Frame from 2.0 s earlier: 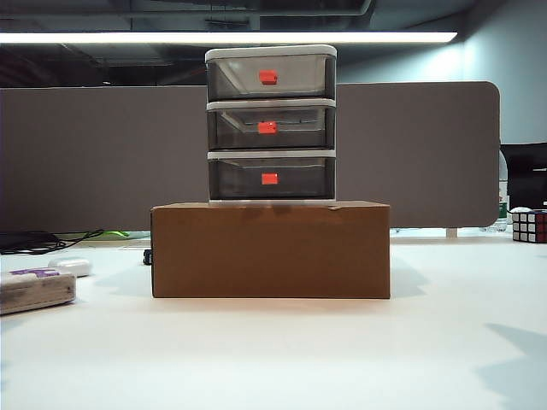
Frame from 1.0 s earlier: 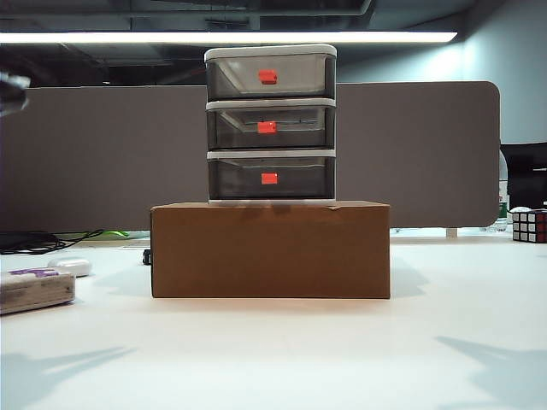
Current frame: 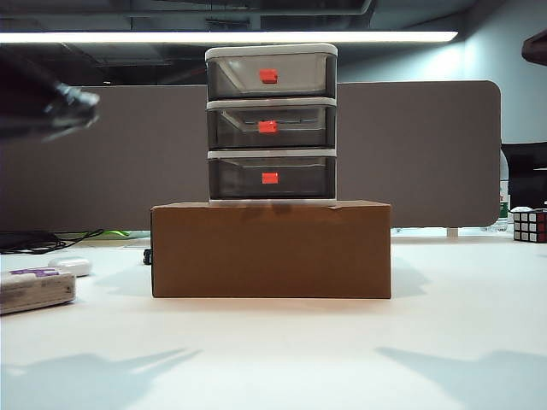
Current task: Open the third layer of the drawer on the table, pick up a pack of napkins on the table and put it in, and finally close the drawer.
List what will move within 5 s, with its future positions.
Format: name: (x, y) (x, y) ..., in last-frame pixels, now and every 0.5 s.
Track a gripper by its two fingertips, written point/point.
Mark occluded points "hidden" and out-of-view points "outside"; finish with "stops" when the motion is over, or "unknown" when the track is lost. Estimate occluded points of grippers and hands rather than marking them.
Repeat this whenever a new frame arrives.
robot's left gripper: (70, 107)/(74, 101) (193, 113)/(198, 110) (268, 120)/(270, 119) (261, 169)/(270, 168) (265, 193)/(296, 187) (254, 190)/(283, 184) (253, 186)/(281, 180) (253, 185)/(281, 180) (261, 183)/(273, 181) (266, 181)/(268, 181) (267, 180)/(269, 180)
robot's right gripper: (542, 43)/(542, 43) (523, 38)/(523, 38) (482, 60)/(482, 60) (459, 100)/(459, 100) (444, 110)/(444, 110) (443, 110)/(443, 110) (443, 110)/(443, 110) (442, 109)/(442, 109) (442, 109)/(442, 109) (434, 96)/(434, 96) (358, 114)/(358, 114)

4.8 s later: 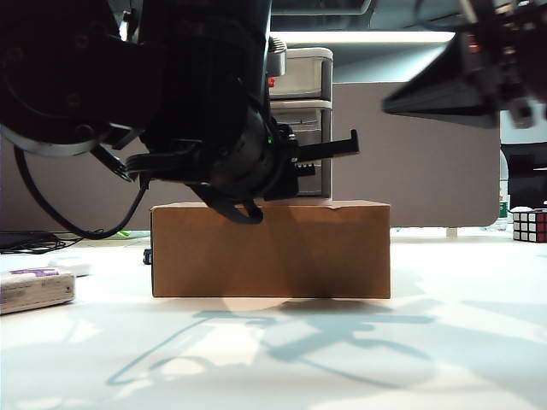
robot's left gripper: (268, 180)/(270, 180) (269, 181)/(271, 181) (271, 182)/(274, 182) (262, 203)/(264, 203) (257, 192)/(274, 189) (255, 192)/(287, 185) (249, 190)/(280, 184) (254, 191)/(285, 184) (262, 180)/(291, 173) (261, 179)/(283, 175) (268, 178)/(271, 177)
robot's right gripper: (386, 108)/(386, 108) (337, 123)/(337, 123) (318, 116)/(318, 116) (314, 112)/(314, 112) (312, 111)/(312, 111) (312, 112)/(312, 112) (312, 112)/(312, 112) (311, 116)/(311, 116) stops

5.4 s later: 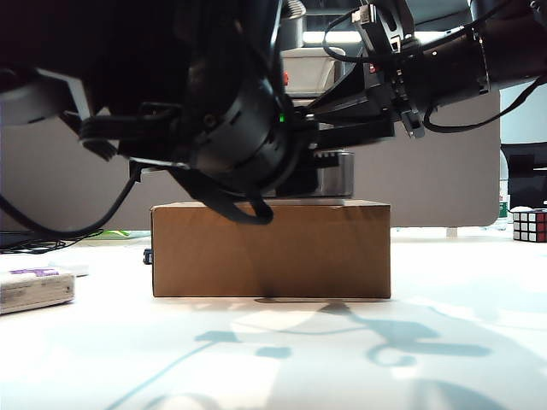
translucent third drawer with red handle: (287, 176) (302, 176) (307, 176) stops
purple and white napkin pack: (31, 290) (31, 290) (31, 290) (31, 290) (31, 290) (31, 290) (31, 290) (31, 289) (39, 286) (60, 287) (80, 287)
robot's left gripper: (285, 176)/(288, 176) (316, 176)/(319, 175) (309, 175)/(313, 175) (184, 56)/(208, 53) (86, 156)/(100, 153) (25, 212)/(68, 231) (13, 257)/(45, 283) (9, 264)/(42, 275) (12, 304)/(42, 317) (28, 298)/(63, 300) (66, 284)/(96, 285)
robot's right gripper: (310, 118)/(310, 118) (310, 118)/(310, 118) (310, 118)/(310, 118) (307, 122)/(307, 122) (305, 129)/(305, 129) (305, 131)/(305, 131) (307, 138)/(307, 138) (308, 144)/(308, 144) stops

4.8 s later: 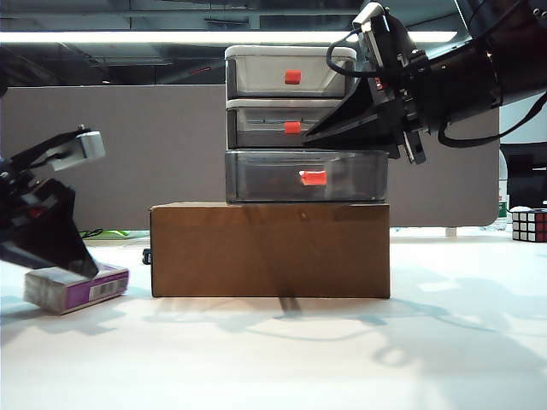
purple and white napkin pack: (76, 287) (85, 288) (94, 282) (131, 133) (200, 96) (286, 118) (299, 134) (322, 170) (326, 176) (326, 176) (316, 176)
robot's left gripper: (62, 277)/(90, 279) (78, 289)/(109, 290) (112, 296)/(127, 300) (109, 163)/(122, 163) (281, 81)/(296, 76) (319, 111)/(336, 109) (314, 140)/(342, 138) (309, 137)/(349, 135) (263, 51)/(276, 34) (274, 169)/(275, 168) (284, 169)/(285, 168)
robot's right gripper: (308, 146)/(308, 146) (308, 146)/(308, 146) (309, 147)/(309, 147) (307, 146)/(307, 146) (320, 60)/(320, 60) (356, 7)/(356, 7) (356, 7)/(356, 7) (356, 7)/(356, 7) (359, 11)/(359, 11) (346, 0)/(346, 0) (346, 2)/(346, 2)

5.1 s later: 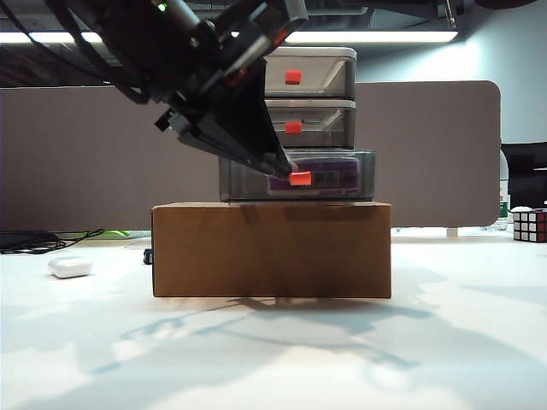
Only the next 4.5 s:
robot's left gripper: (283, 170)/(285, 169) (292, 188)/(293, 188) (289, 180)/(290, 181) (281, 170)/(282, 170) (162, 42)/(164, 42) outside (1, 148)/(2, 148) outside outside outside
robot's right gripper: (346, 2)/(346, 2) (346, 4)/(346, 4) (350, 22)/(350, 22) (350, 22)/(350, 22) outside outside outside outside outside outside

